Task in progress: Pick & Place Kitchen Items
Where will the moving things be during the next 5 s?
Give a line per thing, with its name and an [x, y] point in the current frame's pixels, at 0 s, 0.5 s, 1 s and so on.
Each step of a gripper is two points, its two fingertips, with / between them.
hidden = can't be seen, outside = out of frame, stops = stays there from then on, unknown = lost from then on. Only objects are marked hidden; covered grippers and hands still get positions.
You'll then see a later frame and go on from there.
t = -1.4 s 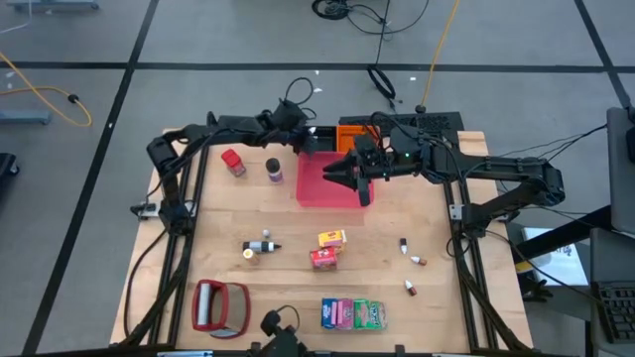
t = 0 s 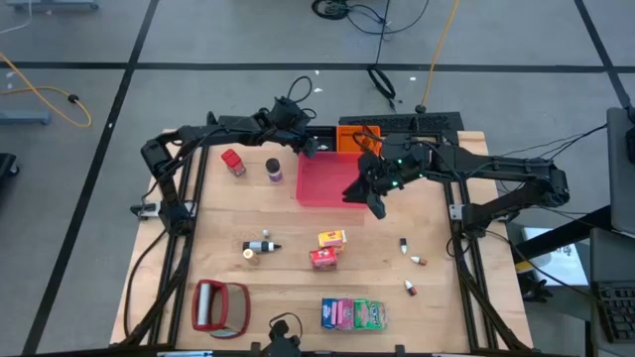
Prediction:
small black bottle with white cap: [403, 245] [403, 245] [403, 245] [403, 245] [403, 245] [402, 245] [402, 246] [401, 246] hidden hidden [380, 228]
robot's right gripper: [344, 201]/[344, 196] [390, 232]/[392, 228] [405, 232]/[410, 229] [403, 245]/[408, 243] [405, 246]/[411, 244] [403, 245]/[408, 243] [402, 245]/[410, 243] [397, 249]/[405, 247] [402, 247]/[406, 246] [401, 248]/[404, 247] [390, 242]/[392, 242]

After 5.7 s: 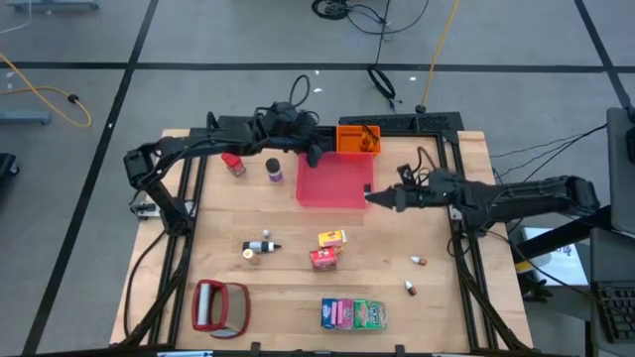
small black bottle with white cap: [367, 192] [360, 168] [349, 159] [343, 158] [343, 156] [343, 145] [331, 133] [317, 132] [312, 137] stops
robot's left gripper: [329, 141]/[333, 148] [343, 143]/[344, 149] [346, 148]/[344, 154] [347, 154]/[345, 160] [346, 154]/[345, 155] [345, 142]/[345, 144] [334, 127]/[335, 128] [315, 114]/[316, 116] [306, 113]/[309, 115] [309, 119]/[311, 120] [308, 115]/[314, 120]
robot's right gripper: [365, 196]/[365, 196] [359, 171]/[360, 170] [345, 165]/[345, 164] [341, 161]/[341, 159] [341, 162]/[342, 161] [342, 171]/[343, 168] stops

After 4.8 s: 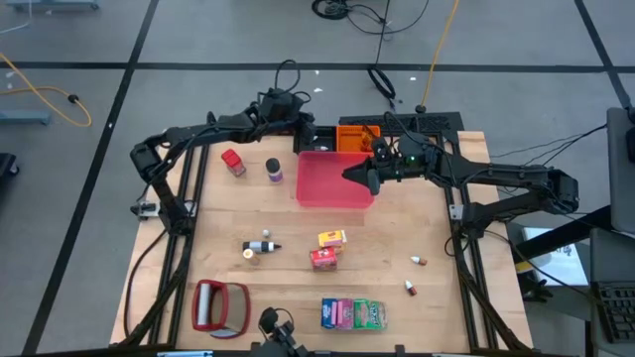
small brown bottle with white cap: [419, 261] [419, 261] [419, 261] [419, 261] hidden hidden hidden hidden hidden [397, 245] [371, 212]
robot's left gripper: [309, 115]/[314, 119] [308, 115]/[315, 120] [309, 124]/[316, 130] stops
robot's right gripper: [342, 175]/[344, 172] [342, 175]/[344, 172] [358, 214]/[358, 211] [399, 257]/[401, 254] [424, 257]/[427, 251] [423, 261]/[427, 254] [422, 262]/[426, 256] [422, 263]/[425, 259] [419, 265]/[420, 263] [395, 250]/[397, 249] [364, 208]/[364, 206]

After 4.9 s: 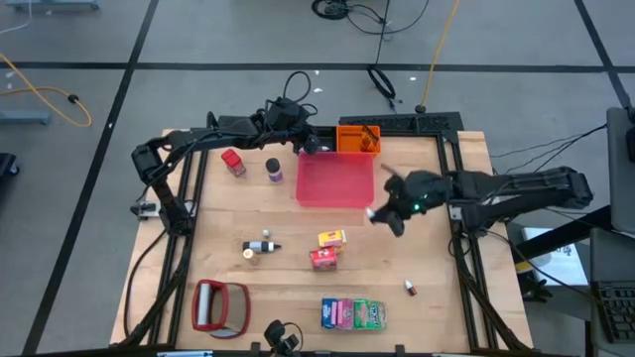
small brown bottle with white cap: [372, 216] [366, 196] [360, 177] [354, 157] stops
robot's left gripper: [312, 127]/[318, 132] [313, 127]/[320, 132] [342, 122]/[342, 127] [350, 135]/[348, 141] [354, 148]/[351, 155] [355, 155]/[351, 162] [357, 156]/[353, 163] stops
robot's right gripper: [370, 218]/[371, 216] [358, 164]/[358, 161] [359, 157]/[359, 154] [352, 160]/[353, 158] stops

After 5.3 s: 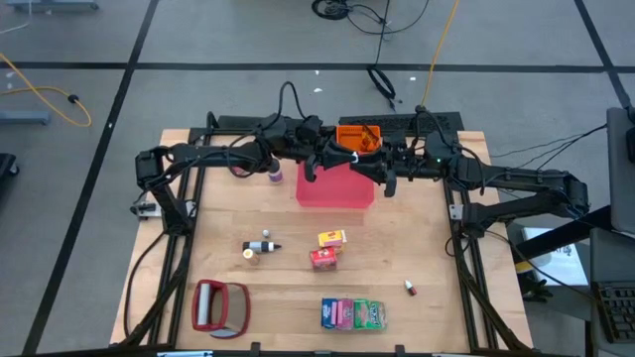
small brown bottle with white cap: [354, 160] [349, 154] [339, 140] [326, 136] [318, 139] [314, 142] [316, 144] stops
robot's left gripper: [356, 157]/[355, 158] [350, 147]/[349, 148] [343, 137]/[343, 138] [319, 126]/[320, 127] [311, 120]/[312, 121] [307, 118]/[313, 121] [312, 124]/[319, 130] [286, 145]/[292, 152] [272, 152]/[282, 163] [266, 160]/[276, 172] [272, 163]/[280, 171]

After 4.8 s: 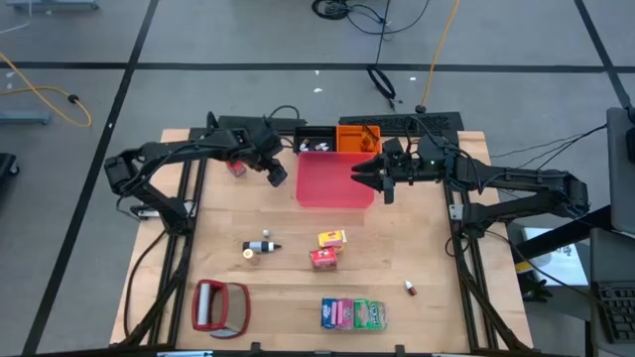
purple jar with black lid: [274, 170] [274, 170] [277, 167] [299, 168] [319, 178] [327, 188] stops
robot's left gripper: [271, 162]/[282, 174] [273, 164]/[279, 171] [276, 157]/[279, 168] [294, 154]/[294, 167] [314, 168]/[314, 180] [324, 176]/[324, 187] [326, 177]/[326, 188] [327, 179]/[327, 190] [329, 178]/[329, 190] [329, 178]/[329, 191] [328, 165]/[331, 184]
robot's right gripper: [351, 176]/[352, 169] [351, 175]/[352, 168] [349, 176]/[350, 169] [341, 179]/[342, 172] [340, 184]/[340, 177] [332, 191]/[332, 181] [326, 194]/[325, 184] stops

